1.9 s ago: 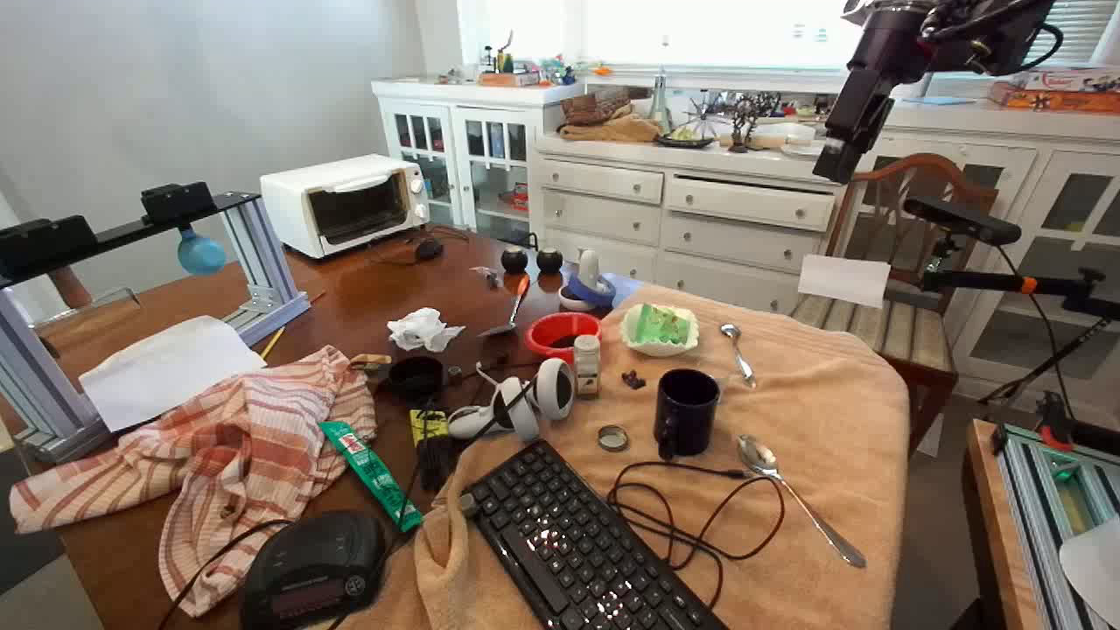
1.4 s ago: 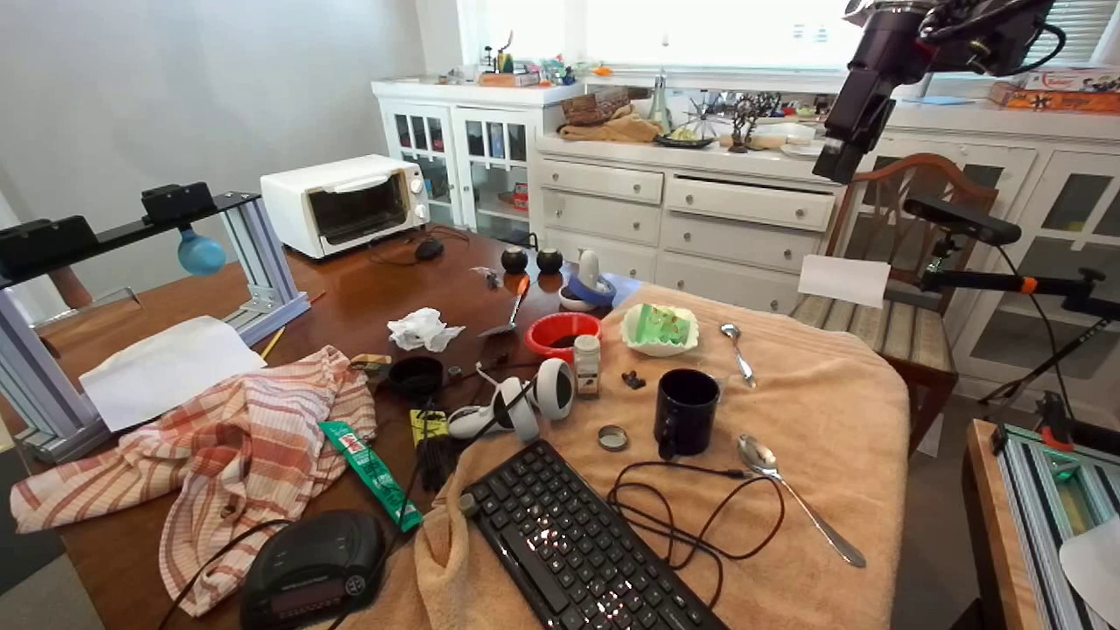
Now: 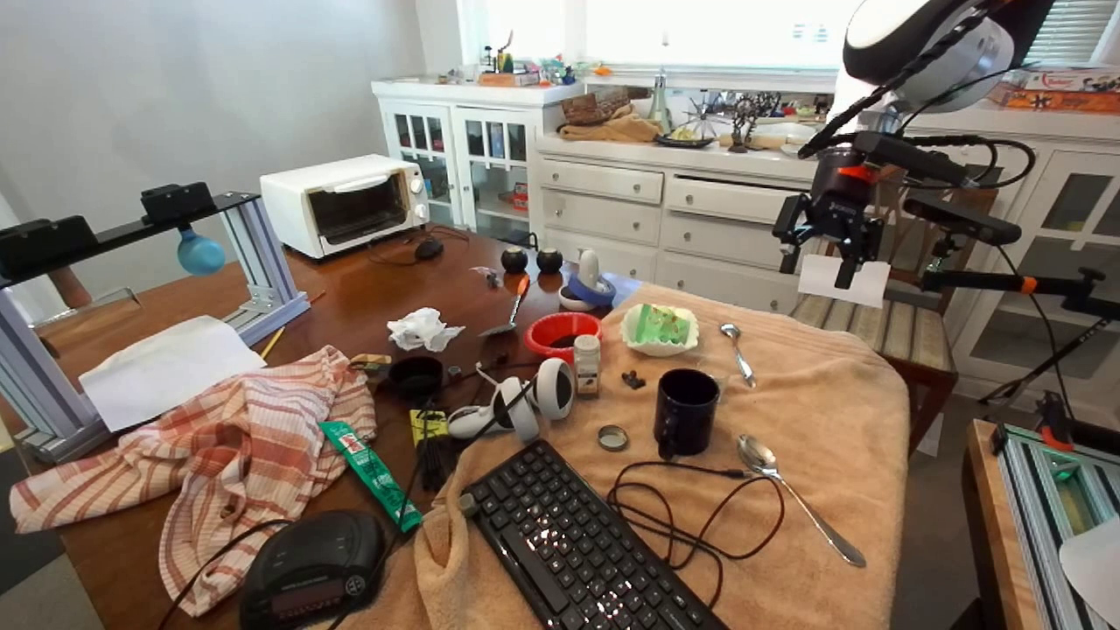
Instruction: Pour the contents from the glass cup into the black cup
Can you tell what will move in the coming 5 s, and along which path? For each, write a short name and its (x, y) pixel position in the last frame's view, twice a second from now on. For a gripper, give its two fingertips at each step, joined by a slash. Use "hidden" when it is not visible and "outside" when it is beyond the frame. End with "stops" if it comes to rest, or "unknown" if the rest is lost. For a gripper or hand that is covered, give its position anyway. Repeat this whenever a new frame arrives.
gripper: (840, 290)/(790, 277) (852, 307)/(791, 294) (853, 319)/(791, 305) (819, 322)/(760, 304) (780, 345)/(728, 327) (777, 364)/(724, 350) (768, 372)/(716, 359) (765, 373)/(713, 359) (759, 378)/(707, 364) (751, 389)/(698, 374) (744, 399)/(696, 385)

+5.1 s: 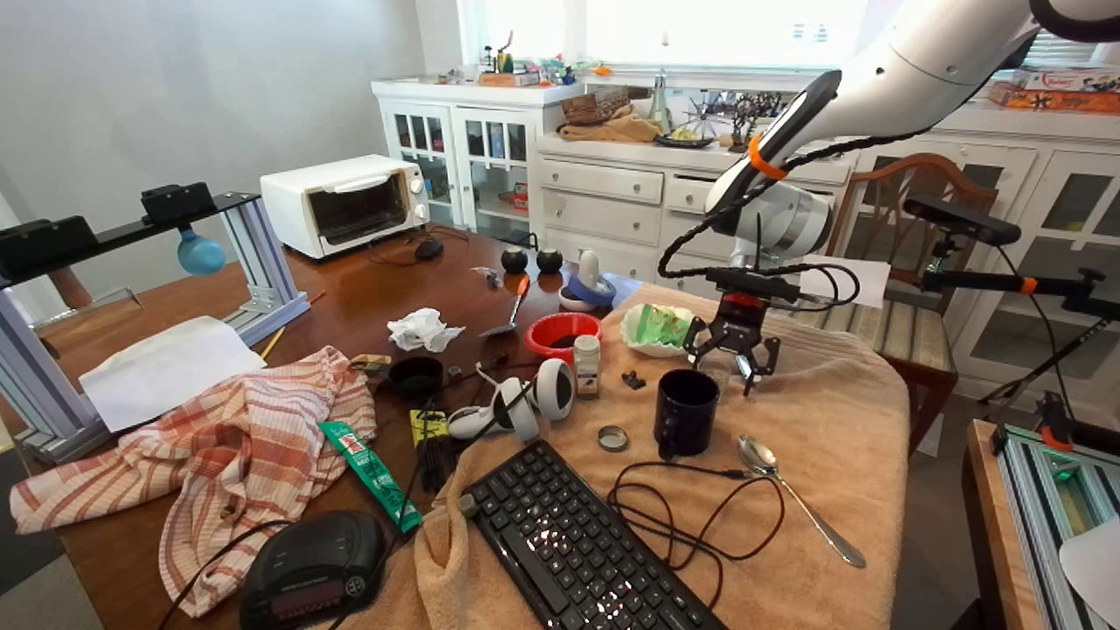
gripper: (745, 397)/(696, 382) (753, 383)/(701, 363) (758, 384)/(705, 364) (751, 396)/(699, 376) (746, 400)/(695, 380) (739, 401)/(692, 383) (735, 405)/(690, 388) (730, 404)/(691, 388) (721, 403)/(696, 393) (716, 393)/(690, 383) (713, 386)/(687, 375)

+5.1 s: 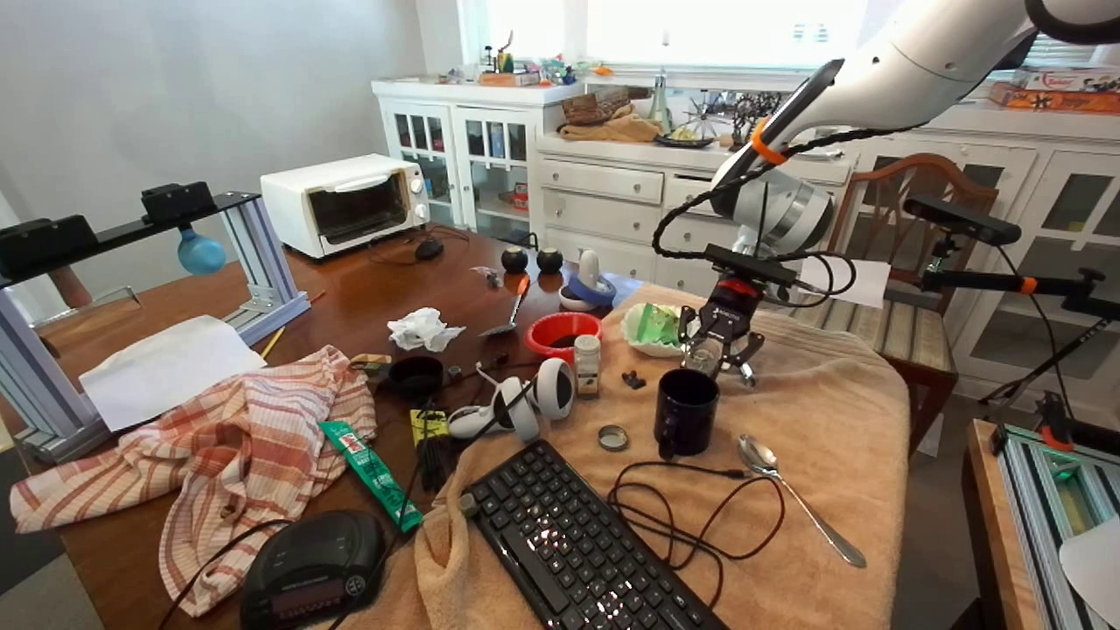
small clear glass cup: (703, 360) (711, 344) (711, 331) (708, 333) (699, 339) (689, 344) (686, 349) (686, 351) (678, 354) (675, 358) (691, 359)
gripper: (712, 384)/(686, 373) (721, 365)/(694, 354) (723, 353)/(695, 344) (724, 354)/(696, 345) (716, 360)/(688, 353) (708, 355)/(680, 350) (706, 359)/(676, 358) (707, 351)/(679, 351) (695, 351)/(666, 352) (693, 351)/(665, 352) (709, 352)/(680, 355)

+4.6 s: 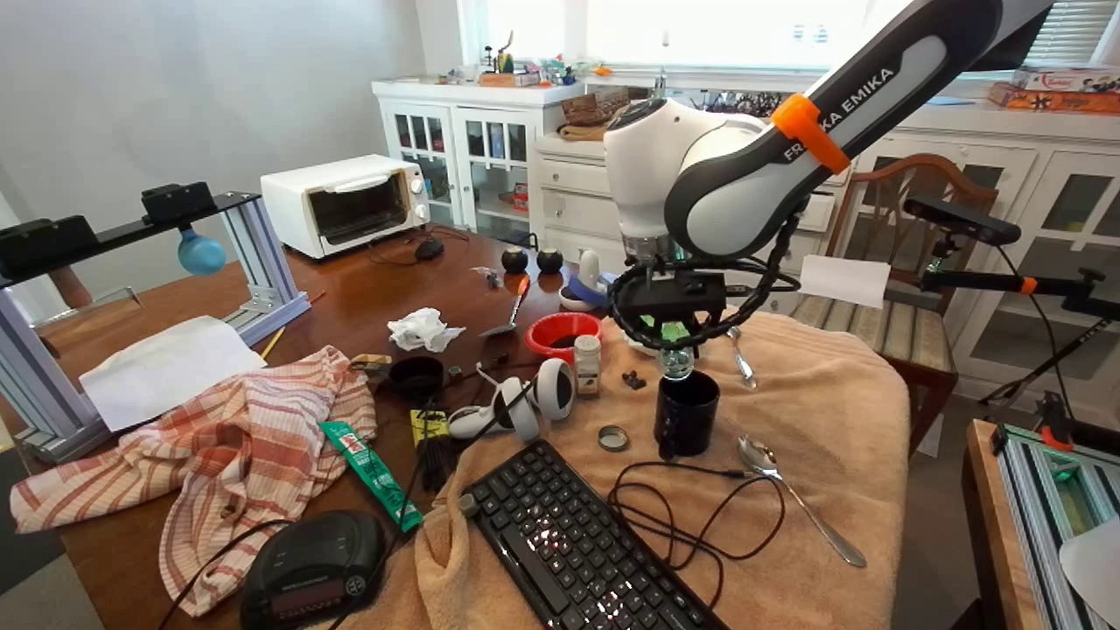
small clear glass cup: (675, 359) (695, 359) (693, 353) (690, 348) (680, 347) (676, 327) (674, 324) (666, 324) (655, 315) (663, 308) (686, 304)
gripper: (694, 352)/(665, 354) (714, 349)/(685, 353) (722, 325)/(693, 332) (709, 322)/(681, 330) (697, 320)/(670, 329) (691, 319)/(663, 324) (695, 320)/(667, 318) (685, 337)/(658, 326) (662, 327)/(637, 311) (673, 330)/(649, 315) (699, 325)/(675, 312)

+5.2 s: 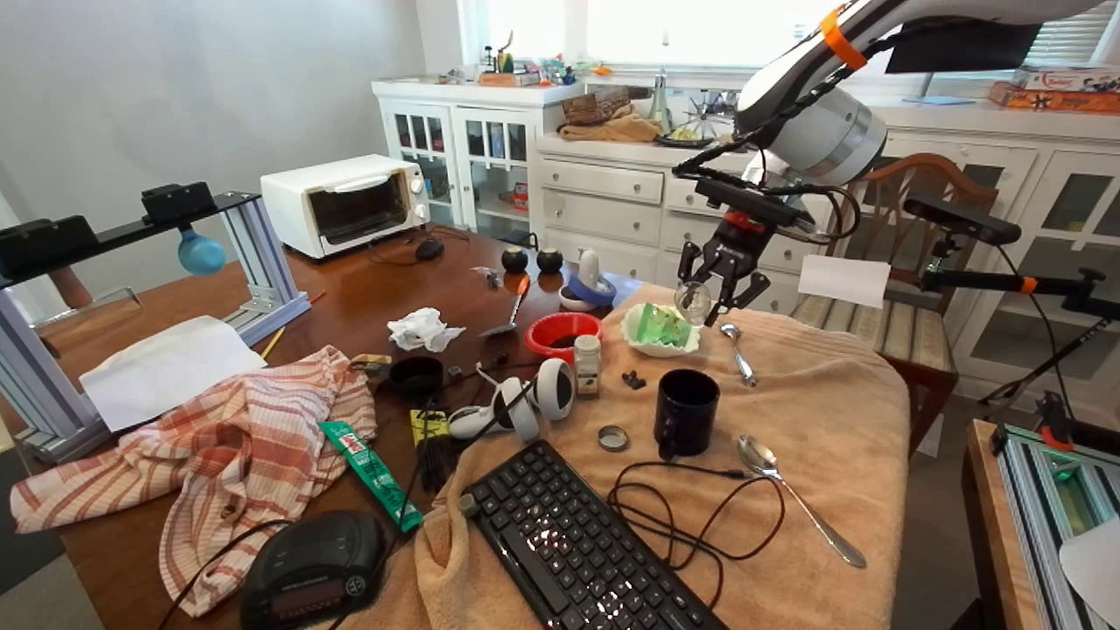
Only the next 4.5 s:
small clear glass cup: (695, 303) (702, 317) (709, 332) (712, 346) (706, 359) (700, 369) (698, 373) (698, 376) (697, 379) hidden
gripper: (707, 327)/(683, 314) (713, 349)/(688, 336) (716, 358)/(691, 344) (722, 368)/(696, 355) (713, 382)/(689, 370) (708, 391)/(683, 379) (705, 395)/(680, 384) (703, 395)/(679, 385) (714, 395)/(670, 378) (725, 381)/(673, 366)

